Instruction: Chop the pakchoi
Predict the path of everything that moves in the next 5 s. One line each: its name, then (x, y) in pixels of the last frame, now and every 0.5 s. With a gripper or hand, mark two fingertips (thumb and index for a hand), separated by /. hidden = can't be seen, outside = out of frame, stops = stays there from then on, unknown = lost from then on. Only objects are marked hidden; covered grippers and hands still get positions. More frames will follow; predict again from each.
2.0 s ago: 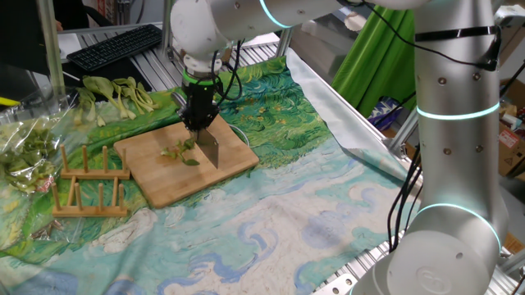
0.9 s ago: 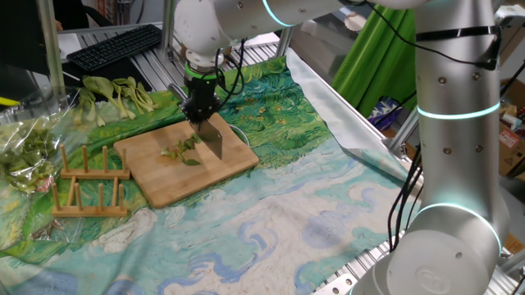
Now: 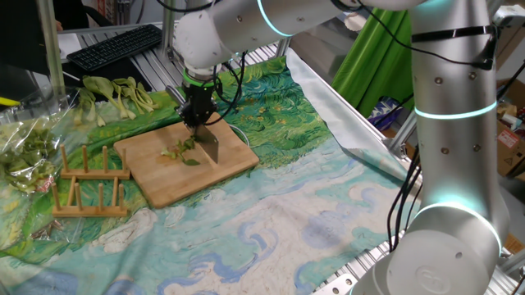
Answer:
steel cleaver knife: (201, 134) (204, 138) (202, 139) (201, 138) (200, 136) (200, 135) (195, 136) (184, 141) (177, 143) stops
gripper: (193, 132)/(193, 132) (197, 138)/(198, 137) (193, 136)/(194, 136) (193, 135)/(193, 135) (195, 136)/(195, 136) (198, 134)/(198, 134) (188, 135)/(189, 135) (179, 140)/(179, 140) (173, 144)/(174, 144) stops

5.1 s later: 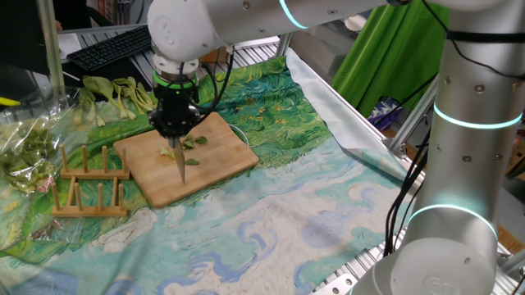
steel cleaver knife: (176, 144) (174, 144) (159, 148) (144, 146) (129, 143) (117, 142) (110, 146) (110, 155) (112, 166) (112, 170) (111, 171)
gripper: (173, 145)/(173, 145) (171, 145)/(171, 145) (155, 150)/(156, 150) (139, 150)/(140, 150) (126, 147)/(126, 147) (118, 148)/(119, 148) (113, 151)/(113, 151) (114, 159)/(115, 159) (115, 165)/(115, 165) (115, 171)/(115, 171) (113, 173)/(114, 173)

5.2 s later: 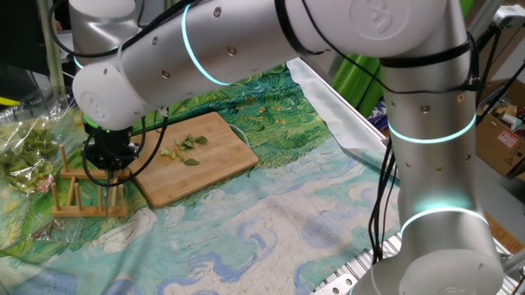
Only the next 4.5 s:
steel cleaver knife: (111, 171) (111, 171) (116, 167) (119, 161) stops
human hand: outside outside outside outside outside outside outside (85, 16)/(96, 14) (108, 20)/(120, 18) (131, 24)/(144, 21)
gripper: (113, 173)/(114, 173) (113, 173)/(113, 173) (111, 173)/(115, 173) (106, 171)/(123, 171) (114, 164)/(132, 164) (135, 153)/(150, 153) (171, 140)/(171, 139) (175, 136)/(175, 136) stops

